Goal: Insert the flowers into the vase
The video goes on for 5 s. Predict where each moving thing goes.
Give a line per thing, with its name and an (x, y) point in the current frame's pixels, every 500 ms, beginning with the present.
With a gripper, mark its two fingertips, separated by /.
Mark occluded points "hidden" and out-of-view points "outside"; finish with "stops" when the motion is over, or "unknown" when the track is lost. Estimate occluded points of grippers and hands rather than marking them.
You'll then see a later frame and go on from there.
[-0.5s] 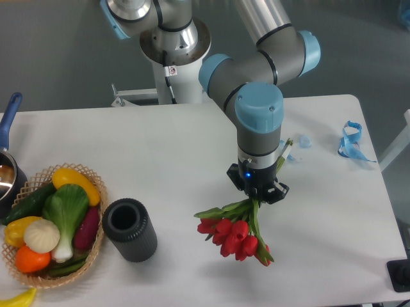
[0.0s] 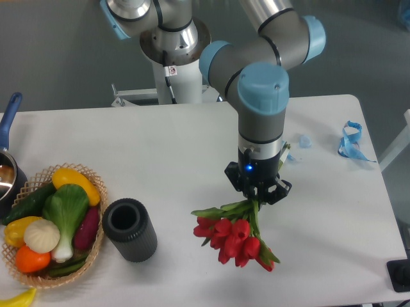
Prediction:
red tulip bouquet: (242, 224) (205, 222) (168, 221) (119, 216) (63, 215) (48, 213) (47, 202) (55, 197) (67, 193) stops
gripper: (256, 203)/(256, 203) (238, 233)/(238, 233) (176, 234)/(176, 234) (129, 223)/(129, 223) (78, 225)/(78, 225) (72, 228)/(72, 228) (70, 215)/(70, 215) (82, 214)/(79, 209) (108, 225)/(92, 198) (140, 227)/(116, 195) (186, 225)/(157, 196)

